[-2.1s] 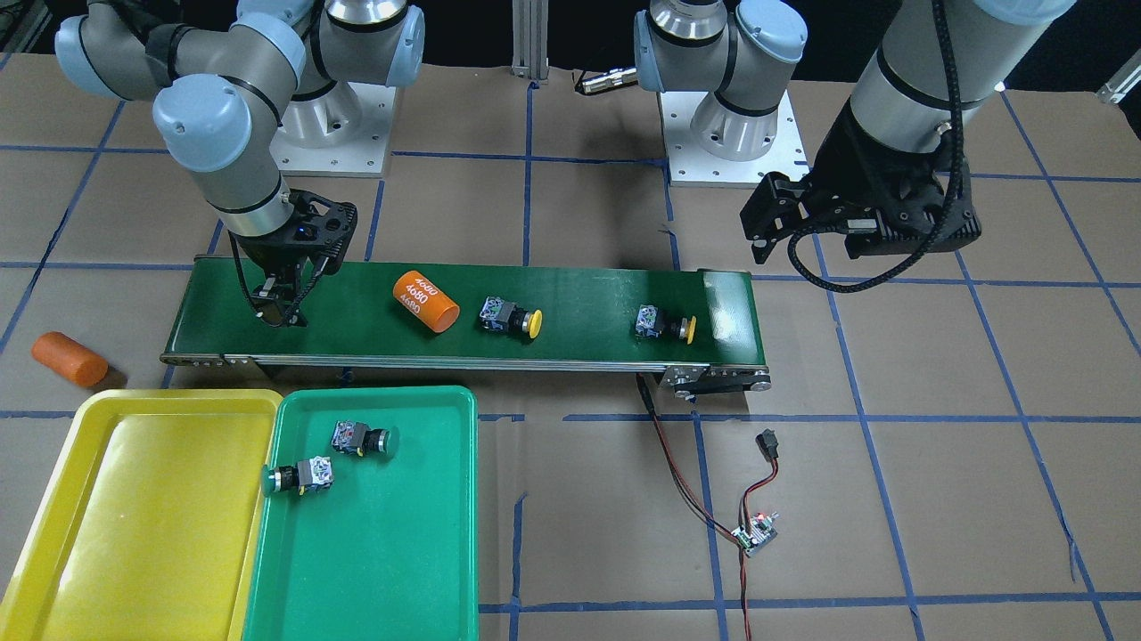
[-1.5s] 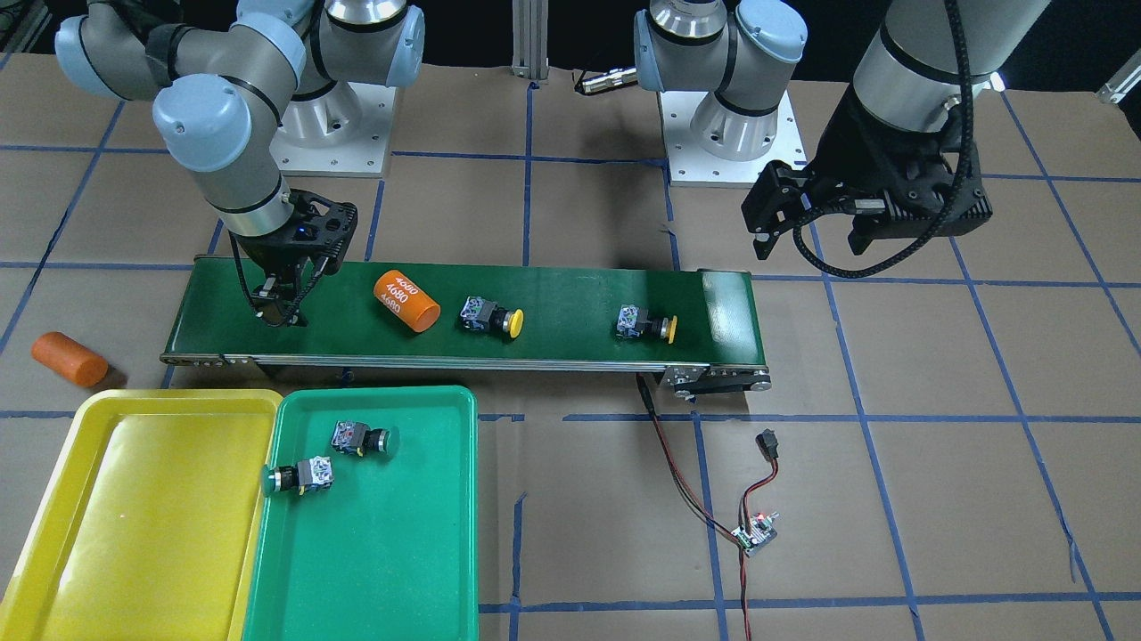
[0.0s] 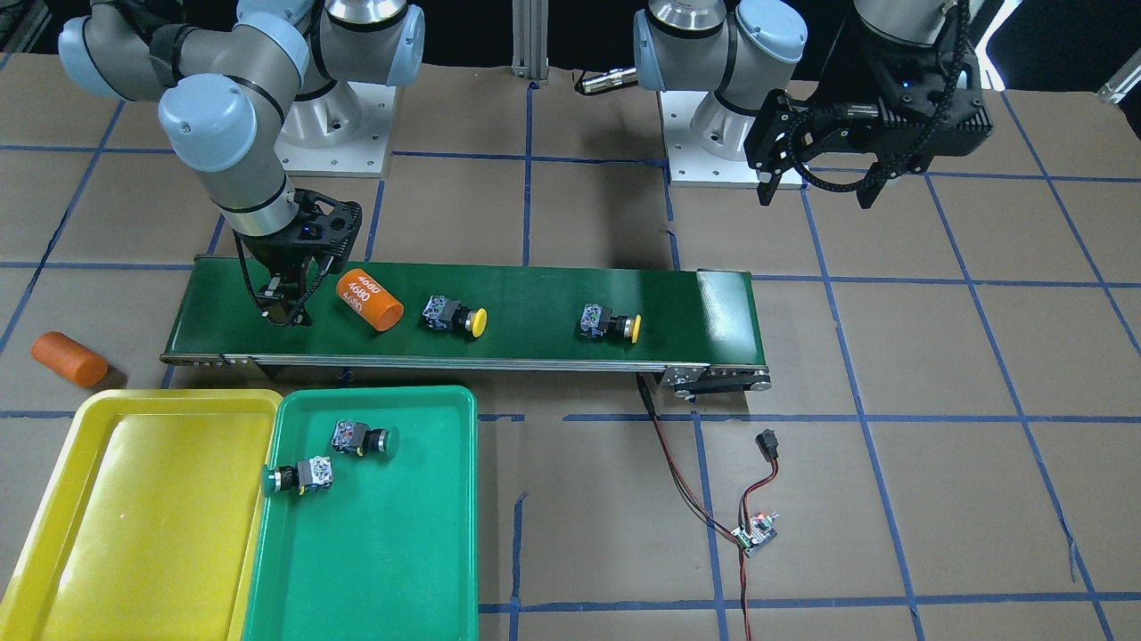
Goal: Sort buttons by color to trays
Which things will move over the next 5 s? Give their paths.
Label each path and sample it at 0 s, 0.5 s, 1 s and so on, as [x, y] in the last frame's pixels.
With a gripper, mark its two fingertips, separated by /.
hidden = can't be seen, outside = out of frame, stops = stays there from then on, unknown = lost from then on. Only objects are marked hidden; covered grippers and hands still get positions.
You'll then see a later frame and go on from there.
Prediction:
orange cylinder with white print: [369, 299] [357, 299] [346, 299] [335, 299] [324, 298] [313, 297] [300, 296] [287, 294] [272, 293] [256, 293] [240, 292]
yellow push button: [453, 317] [441, 316] [429, 315] [416, 315] [403, 315] [391, 315] [379, 315] [367, 315] [354, 314] [340, 313] [326, 318]
yellow push button: [608, 324] [596, 324] [584, 324] [572, 324] [560, 324] [548, 324] [536, 323] [524, 323] [510, 322] [495, 322] [482, 322]
robot's right gripper: [330, 268]/[308, 322] [330, 269]/[309, 322] [330, 269]/[309, 323] [330, 269]/[309, 323] [330, 269]/[309, 323] [330, 269]/[309, 323] [330, 269]/[309, 323] [330, 269]/[309, 323] [331, 269]/[310, 323] [339, 271]/[318, 324] [334, 291]/[324, 317]

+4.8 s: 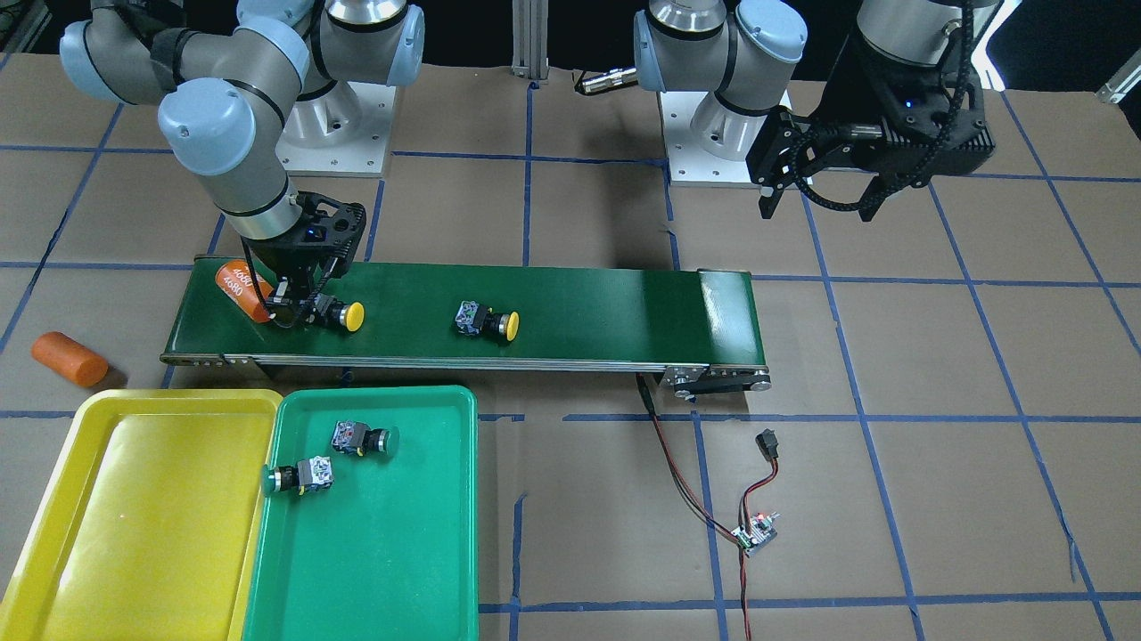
orange cylinder with white print: [246, 292] [232, 291] [218, 290] [205, 288] [192, 286] [160, 295] [117, 310] [91, 302] [73, 282] [60, 268] [64, 273]
yellow push button: [332, 312] [317, 328] [301, 347] [271, 391] [241, 435] [230, 452] stops
yellow push button: [487, 322] [474, 322] [461, 322] [446, 322] [432, 321] [418, 320] [405, 319] [392, 319] [378, 319] [363, 322] [344, 336]
robot's right gripper: [337, 280]/[321, 322] [329, 300]/[318, 325] [286, 355]/[273, 382] [214, 416]/[200, 446] [227, 408]/[208, 449] [284, 337]/[261, 396] [328, 295]/[309, 350] [339, 291]/[325, 345] [342, 288]/[328, 342] [346, 287]/[332, 340] [345, 303]/[336, 330]

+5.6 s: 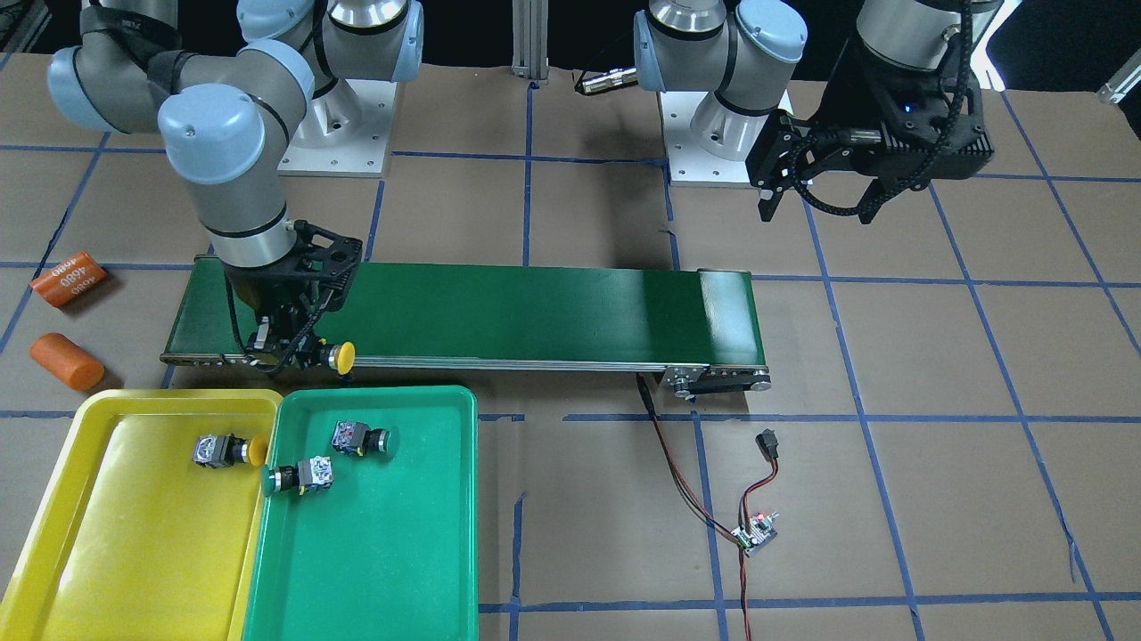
yellow push button: [321, 354] [247, 419] [180, 479] stops
robot's right gripper: [309, 342]/[299, 366] [202, 421]/[190, 450] [163, 446]/[145, 493] [170, 408]/[141, 476] [257, 339]/[224, 407] [350, 294]/[319, 359] [351, 273]/[305, 339] [340, 209]/[291, 278] [353, 204]/[283, 262] [372, 223]/[279, 233] [378, 230]/[288, 223]

